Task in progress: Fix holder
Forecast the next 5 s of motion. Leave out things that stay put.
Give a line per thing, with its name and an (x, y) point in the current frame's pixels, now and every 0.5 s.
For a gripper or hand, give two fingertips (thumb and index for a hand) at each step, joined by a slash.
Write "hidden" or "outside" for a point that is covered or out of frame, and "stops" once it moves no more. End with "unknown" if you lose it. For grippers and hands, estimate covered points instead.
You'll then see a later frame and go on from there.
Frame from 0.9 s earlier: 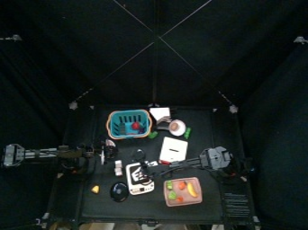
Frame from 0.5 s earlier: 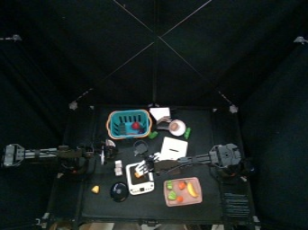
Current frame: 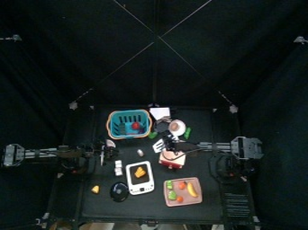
white holder: (160, 116) (160, 116) (160, 116) (161, 116) (161, 116) (160, 116) (159, 116) (157, 115) (156, 115) (155, 116) (153, 117)
hand on the right: outside outside outside (186, 217)/(195, 212) (184, 214)/(194, 209) (182, 211)/(192, 206) (183, 212)/(193, 208) (183, 215)/(193, 211) outside outside outside
robot's left gripper: (123, 152)/(123, 156) (131, 136)/(132, 139) (147, 119)/(149, 121) (160, 111)/(162, 113) (159, 110)/(161, 112) (152, 112)/(154, 114) (148, 112)/(151, 113) (146, 112)/(148, 113) (143, 112)/(145, 114) (139, 113)/(141, 115) (137, 114)/(139, 116)
robot's right gripper: (154, 142)/(163, 137) (162, 122)/(170, 119) (169, 112)/(178, 111) (171, 110)/(179, 110) (170, 110)/(178, 110) (167, 108)/(175, 108) (168, 107)/(174, 108) (168, 106)/(172, 106) (164, 105)/(168, 105) (154, 110)/(158, 108) (147, 117)/(150, 115)

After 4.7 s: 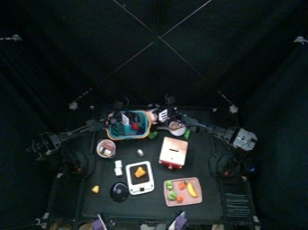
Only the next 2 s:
robot's left gripper: (138, 114)/(140, 115) (135, 115)/(137, 117) (132, 117)/(134, 118) (130, 117)/(132, 119) (130, 121)/(132, 123)
robot's right gripper: (152, 113)/(155, 111) (146, 118)/(150, 115) (144, 122)/(152, 118) (143, 122)/(151, 117) (156, 115)/(164, 110)

